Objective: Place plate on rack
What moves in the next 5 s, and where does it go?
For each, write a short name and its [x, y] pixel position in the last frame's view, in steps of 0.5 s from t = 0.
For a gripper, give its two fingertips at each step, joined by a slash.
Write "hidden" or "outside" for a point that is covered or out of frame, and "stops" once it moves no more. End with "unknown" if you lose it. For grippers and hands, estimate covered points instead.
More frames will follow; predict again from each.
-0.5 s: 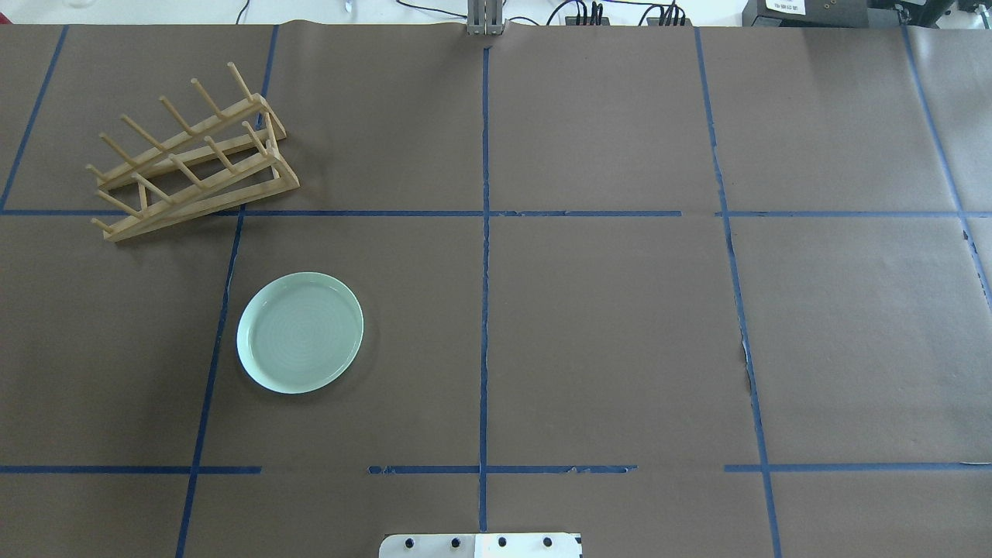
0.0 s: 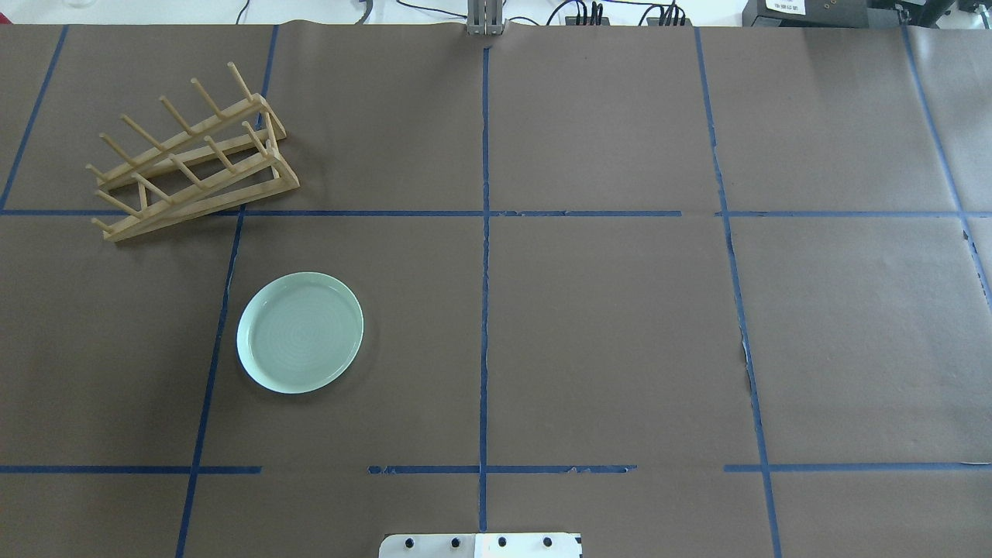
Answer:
pale green plate: [301, 332] [301, 332] [301, 332] [301, 332] [301, 332] [301, 332] [301, 332] [301, 332] [302, 330] [297, 273] [290, 208]
robot's left gripper: outside outside outside outside/[10, 162] [150, 219]/[210, 188] [287, 287]/[341, 256] [324, 307]/[376, 281] [332, 313]/[377, 293] [350, 309]/[362, 303] [359, 296]/[363, 295] [349, 188]/[352, 186]

